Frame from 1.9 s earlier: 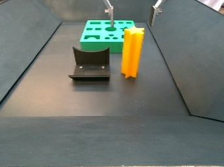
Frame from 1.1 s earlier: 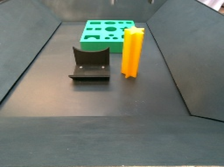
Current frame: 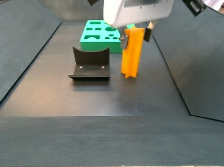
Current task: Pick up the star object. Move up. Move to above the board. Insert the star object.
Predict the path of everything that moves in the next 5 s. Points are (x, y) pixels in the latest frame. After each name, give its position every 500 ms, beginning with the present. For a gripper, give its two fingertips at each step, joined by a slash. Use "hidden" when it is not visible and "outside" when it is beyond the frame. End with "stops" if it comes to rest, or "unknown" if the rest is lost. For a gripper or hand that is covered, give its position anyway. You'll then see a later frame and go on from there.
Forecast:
yellow star-shaped peg: (132, 52) (132, 52) (132, 52) (136, 51) (137, 52) (136, 50) (135, 43) (134, 30) (133, 15) (134, 0) (129, 0)
gripper: (125, 48)/(144, 41) (118, 51)/(138, 45) (122, 53)/(142, 46) (129, 53)/(141, 49) (132, 53)/(140, 50) (131, 52)/(139, 48) (130, 45)/(139, 42) (131, 30)/(140, 27) (129, 10)/(139, 8) outside outside

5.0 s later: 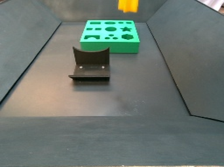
yellow star-shaped peg: (129, 0) hidden hidden hidden hidden (126, 0) (125, 0) (125, 4) (126, 8) (126, 9) (126, 10)
gripper: outside outside outside outside outside outside outside (122, 3)/(129, 2) (123, 6)/(130, 5) (123, 7)/(131, 6) (123, 8)/(131, 7)

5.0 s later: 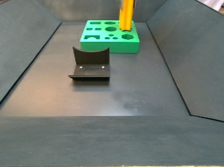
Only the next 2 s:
yellow star-shaped peg: (126, 10) (127, 10) (128, 11) (129, 13) (129, 19)
gripper: (123, 8)/(131, 7) (124, 9)/(131, 8) (124, 9)/(132, 8) (125, 10)/(133, 9) (125, 19)/(132, 18)

